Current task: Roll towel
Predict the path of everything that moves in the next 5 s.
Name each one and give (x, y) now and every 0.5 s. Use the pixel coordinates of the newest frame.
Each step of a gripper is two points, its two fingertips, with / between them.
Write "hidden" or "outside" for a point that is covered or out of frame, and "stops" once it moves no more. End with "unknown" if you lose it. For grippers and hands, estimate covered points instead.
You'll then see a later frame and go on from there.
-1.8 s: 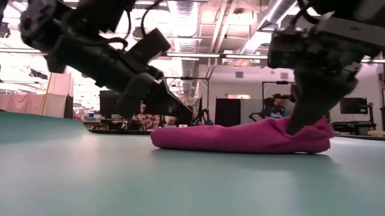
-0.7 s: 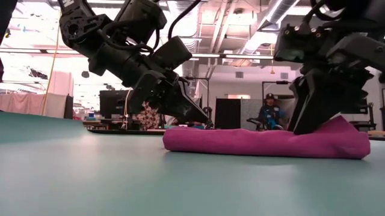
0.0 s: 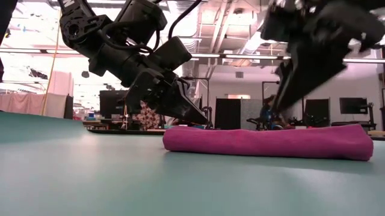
pink towel: (269, 142) (267, 143) (265, 144) (263, 144) (262, 144) (263, 144) (270, 145) (271, 145) (252, 142) (255, 144) (257, 145)
left gripper: (206, 124)/(209, 122) (205, 125)/(208, 122) (212, 114)/(216, 111) (219, 102)/(223, 99) (222, 125)/(228, 122) (221, 138)/(228, 136) (218, 136)/(225, 134) (216, 135)/(223, 133) (210, 134)/(215, 132) stops
right gripper: (274, 112)/(271, 109) (285, 145)/(277, 142) (284, 145)/(277, 142) (283, 146)/(277, 142) (283, 146)/(277, 142) (284, 146)/(278, 142) (286, 143)/(281, 140) (288, 143)/(283, 140) (268, 140)/(262, 135) (271, 139)/(263, 134) (271, 139)/(265, 135)

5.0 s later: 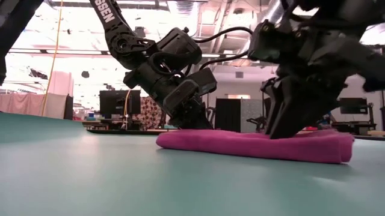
pink towel: (257, 145) (250, 145) (244, 144) (244, 144) (242, 144) (243, 144) (244, 144) (244, 143) (244, 142) stops
left gripper: (209, 134)/(215, 133) (208, 134)/(214, 133) (186, 129)/(190, 127) (196, 129)/(200, 127) (188, 135)/(195, 133) stops
right gripper: (271, 139)/(265, 135) (260, 146)/(255, 142) (261, 148)/(255, 142) (261, 148)/(255, 142) (262, 148)/(255, 142) (247, 147)/(241, 141) (232, 145)/(226, 141) (217, 144)/(212, 141) (205, 135)/(200, 132) (193, 126)/(189, 123) (188, 123)/(185, 120)

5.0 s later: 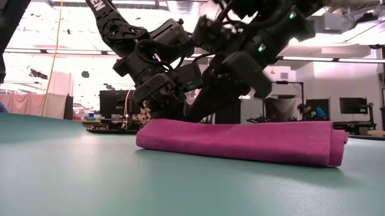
pink towel: (243, 140) (234, 143) (231, 145) (233, 146) (233, 146) (232, 146) (208, 145) (198, 145) (183, 142) stops
left gripper: (188, 135)/(195, 133) (179, 135)/(186, 133) (173, 128)/(180, 126) (174, 112)/(177, 109) (161, 121)/(165, 118) (148, 139)/(156, 137) (137, 141)/(146, 138) (128, 143)/(137, 140) (128, 143)/(137, 141) (128, 143)/(136, 141) (119, 130)/(126, 127)
right gripper: (188, 123)/(185, 120) (189, 131)/(184, 127) (190, 134)/(185, 130) (189, 132)/(185, 128) (191, 133)/(187, 129) (194, 136)/(189, 133) (188, 135)/(184, 131) (186, 135)/(182, 131) (178, 113)/(175, 109) (193, 123)/(190, 120) (212, 133)/(209, 130)

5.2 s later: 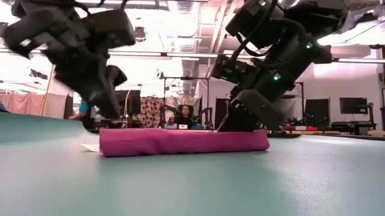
left gripper: (114, 121)/(120, 118) (135, 121)/(141, 118) (120, 149)/(128, 143) (137, 125)/(143, 120) (138, 143)/(144, 140) (138, 143)/(144, 140) (137, 134)/(143, 131) (139, 100)/(145, 95) (134, 116)/(143, 112) (130, 133)/(142, 129) (128, 143)/(140, 139)
right gripper: (219, 135)/(215, 132) (226, 135)/(221, 132) (231, 135)/(227, 132) (235, 127)/(231, 124) (242, 105)/(235, 99) (278, 138)/(256, 121) (266, 156)/(259, 138) (263, 152)/(262, 139) (261, 145)/(262, 134) (259, 139)/(262, 130) (253, 132)/(257, 125)

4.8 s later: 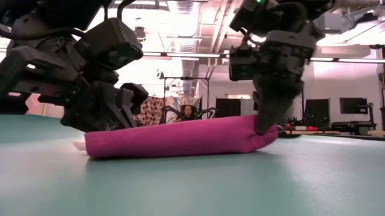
pink towel: (180, 138) (174, 136) (182, 135) (183, 134) (176, 132) (172, 132) (167, 131) (169, 129) (171, 129) (171, 132) (173, 138)
left gripper: (128, 143)/(141, 139) (128, 142)/(139, 139) (151, 112)/(156, 108) (159, 134)/(167, 131) (155, 137)/(163, 134) (148, 136)/(157, 133) (141, 136)/(150, 132) (131, 116)/(139, 113) (134, 79)/(139, 75) (138, 112)/(143, 108) (125, 133)/(131, 129)
right gripper: (258, 134)/(262, 127) (245, 128)/(250, 122) (246, 131)/(251, 125) (245, 131)/(250, 125) (237, 126)/(243, 123) (235, 126)/(242, 124) (234, 127)/(240, 125) (233, 127)/(240, 126) (234, 137)/(240, 134) stops

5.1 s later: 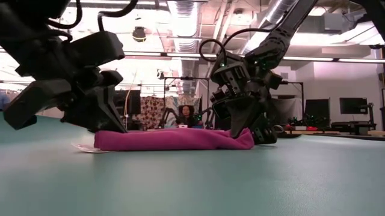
pink towel: (174, 140) (163, 138) (175, 138) (177, 138) (176, 136) (175, 134) (174, 137) (179, 136) stops
left gripper: (121, 136)/(128, 133) (119, 137)/(125, 134) (122, 138)/(129, 134) (121, 139)/(128, 135) (120, 140)/(127, 136) (119, 141)/(125, 137) (115, 143)/(122, 138) (111, 115)/(116, 110) (152, 110)/(156, 105) (149, 139)/(154, 134) (144, 88)/(148, 85)
right gripper: (233, 139)/(240, 135) (216, 138)/(221, 134) (227, 138)/(225, 132) (236, 140)/(220, 132) (227, 123)/(211, 113) (208, 100)/(203, 91) (212, 130)/(208, 127) (218, 131)/(215, 128) (220, 131)/(217, 128) stops

